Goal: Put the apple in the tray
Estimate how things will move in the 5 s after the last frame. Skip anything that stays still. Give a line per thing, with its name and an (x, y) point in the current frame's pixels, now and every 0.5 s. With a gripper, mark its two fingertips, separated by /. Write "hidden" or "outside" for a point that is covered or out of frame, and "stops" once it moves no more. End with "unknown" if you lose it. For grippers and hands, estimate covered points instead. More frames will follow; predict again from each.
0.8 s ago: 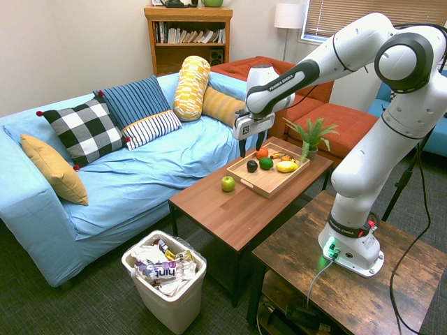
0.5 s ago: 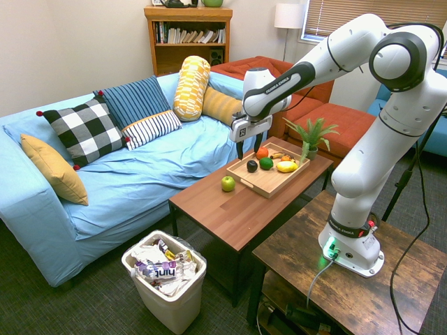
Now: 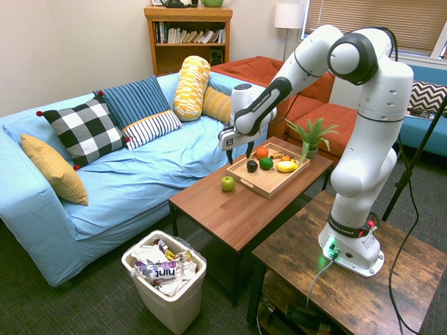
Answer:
green apple: (228, 184) (228, 184) (228, 184) (228, 184) (230, 181) (243, 164) (264, 162) (272, 170) (272, 174) stops
robot gripper: (231, 165)/(248, 158) (221, 174)/(237, 168) (220, 181)/(236, 175) (221, 187)/(236, 181) (224, 185)/(237, 180) (236, 167)/(250, 162) (257, 165)/(272, 161) (266, 172)/(280, 168) (265, 176)/(279, 172) (263, 178)/(277, 175) (264, 174)/(278, 171)

